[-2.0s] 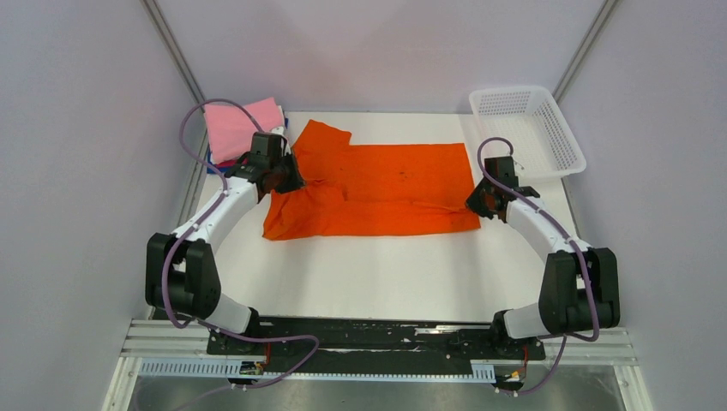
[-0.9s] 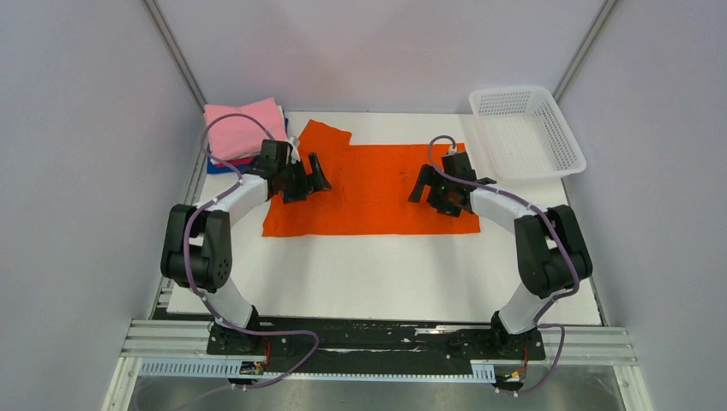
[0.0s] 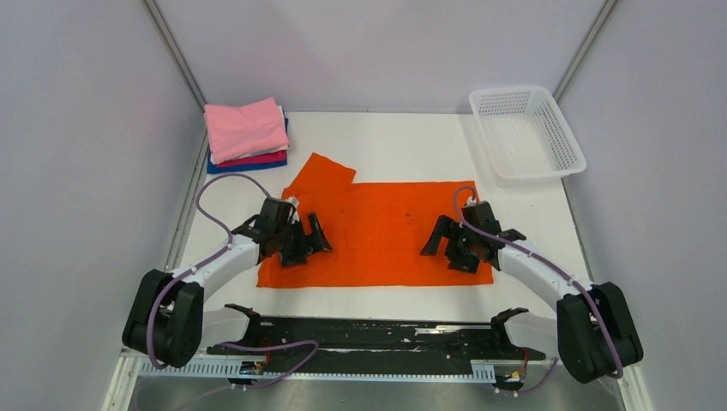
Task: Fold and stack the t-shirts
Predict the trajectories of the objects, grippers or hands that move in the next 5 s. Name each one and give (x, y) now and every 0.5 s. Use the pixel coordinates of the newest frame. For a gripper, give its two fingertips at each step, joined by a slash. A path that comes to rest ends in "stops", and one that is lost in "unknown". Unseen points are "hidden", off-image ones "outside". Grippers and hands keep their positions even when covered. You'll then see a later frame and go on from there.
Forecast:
orange t-shirt: (371, 230) (371, 246) stops
robot's left gripper: (307, 261)/(331, 250) (303, 277)/(329, 264) (299, 224)/(328, 214) (298, 163)/(326, 157) (303, 168)/(328, 165) (312, 168)/(326, 168) (320, 169)/(321, 169) (318, 173)/(318, 173) (320, 164)/(320, 164) (319, 175)/(319, 175) (317, 185)/(317, 185)
robot's right gripper: (421, 253)/(449, 266) (426, 273)/(455, 289) (426, 220)/(453, 231) (428, 212)/(458, 221) (433, 210)/(463, 220) (434, 210)/(465, 220) (436, 209)/(467, 220) (446, 192)/(477, 204) (459, 187)/(484, 198) (467, 197)/(483, 204) (472, 203)/(473, 203)

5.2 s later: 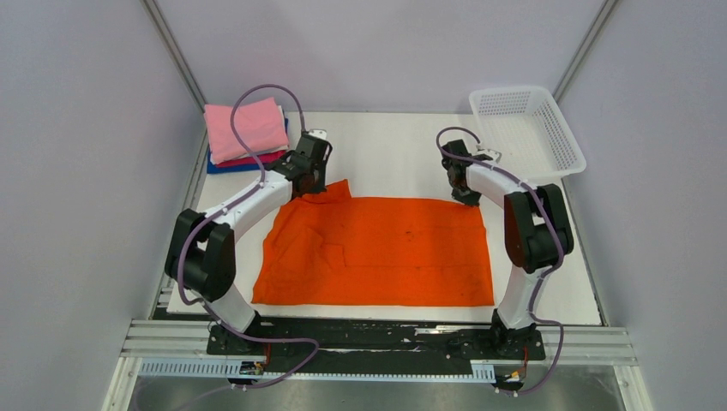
orange t-shirt: (371, 249) (373, 253) (374, 263) (375, 267) (375, 268) (375, 268) (375, 265) (379, 243) (389, 207) stops
robot's left gripper: (316, 186)/(316, 186) (309, 199)/(309, 199) (301, 220)/(301, 220) (295, 241)/(295, 241) (285, 273)/(299, 273) (288, 267)/(322, 264) (300, 247)/(327, 234) (335, 176)/(359, 163) (393, 136)/(409, 125) (401, 136)/(419, 128) (373, 144)/(400, 145)
robot's right gripper: (472, 204)/(473, 204) (477, 211)/(477, 211) (477, 218)/(477, 218) (475, 224)/(476, 225) (474, 242)/(480, 245) (457, 223)/(488, 240) (419, 234)/(447, 246) (406, 249)/(433, 257) (375, 283)/(399, 281) (380, 252)/(408, 252) (430, 228)/(459, 239)

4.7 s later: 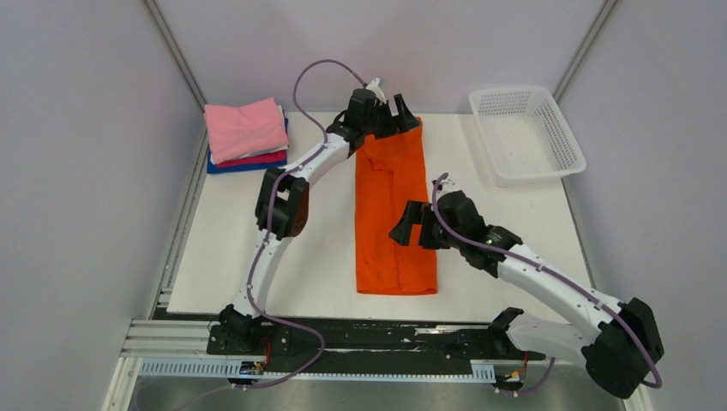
orange t-shirt: (393, 205) (393, 205) (393, 205) (393, 205) (393, 205) (392, 208) (390, 204) (390, 190) (389, 180) stops
robot's left gripper: (400, 129)/(421, 124) (355, 188)/(383, 188) (336, 268)/(365, 271) (350, 283)/(367, 285) (363, 286)/(364, 286) (357, 293)/(357, 293) (366, 276)/(366, 276) (364, 221)/(364, 221) (359, 190)/(359, 190) (358, 184)/(359, 184) (344, 173)/(367, 164)
robot's right gripper: (391, 234)/(420, 237) (440, 229)/(468, 242) (434, 249)/(462, 263) (434, 258)/(458, 273) (434, 281)/(444, 288) (430, 294)/(431, 295) (425, 269)/(426, 269) (423, 215)/(424, 216) (423, 188)/(423, 188) (421, 183)/(422, 184) (415, 164)/(434, 182)

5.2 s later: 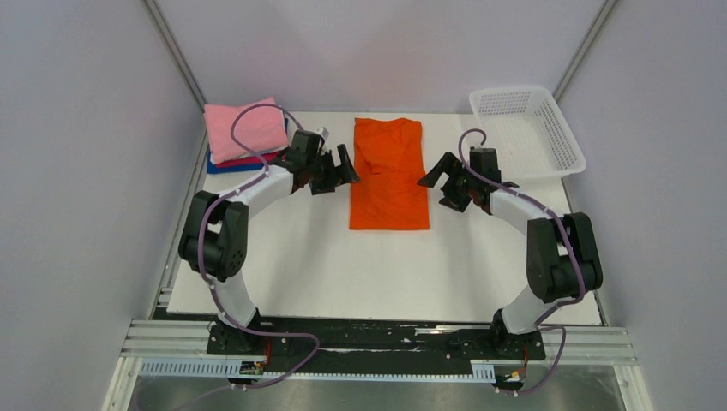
orange t-shirt: (389, 175) (389, 175) (389, 175) (383, 202) (380, 203) (379, 197) (378, 188) (378, 186) (378, 188) (375, 200) (373, 210)
robot's left gripper: (337, 189)/(361, 181) (344, 229)/(361, 222) (357, 224)/(361, 223) (348, 253)/(348, 253) (349, 235)/(349, 235) (344, 183)/(344, 183) (345, 166)/(345, 166) (335, 157)/(358, 147) (357, 171)/(379, 162) (354, 160)/(376, 150) (336, 202)/(360, 193)
robot's right gripper: (418, 182)/(439, 200) (422, 214)/(434, 223) (424, 225)/(427, 227) (424, 247)/(425, 247) (427, 228)/(428, 229) (423, 179)/(424, 180) (420, 160)/(420, 161) (410, 143)/(429, 159) (391, 154)/(408, 168) (387, 148)/(403, 162) (392, 192)/(412, 207)

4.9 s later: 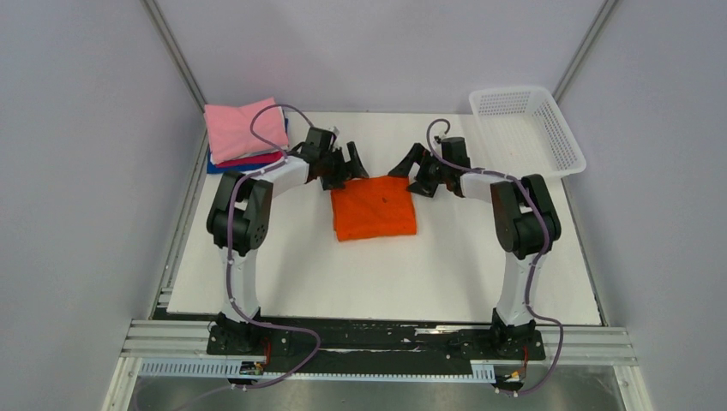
orange t-shirt: (374, 208) (368, 221) (367, 223) (366, 206) (346, 175) (309, 145) (282, 114) (271, 100) (242, 112) (239, 123) (239, 123)
robot's left gripper: (344, 186)/(367, 176) (325, 201)/(352, 194) (315, 239)/(339, 227) (350, 218)/(352, 217) (329, 171)/(329, 171) (286, 131)/(286, 131) (276, 94)/(276, 94) (261, 82)/(261, 82) (220, 96)/(220, 96) (204, 102)/(232, 104) (221, 111)/(252, 105)
robot's right gripper: (390, 173)/(408, 188) (406, 183)/(428, 196) (439, 190)/(464, 205) (446, 191)/(473, 206) (457, 190)/(485, 206) (457, 200)/(487, 215) (456, 200)/(486, 214) (456, 200)/(486, 214) (456, 200)/(487, 214) (457, 201)/(488, 215) (460, 191)/(490, 207)

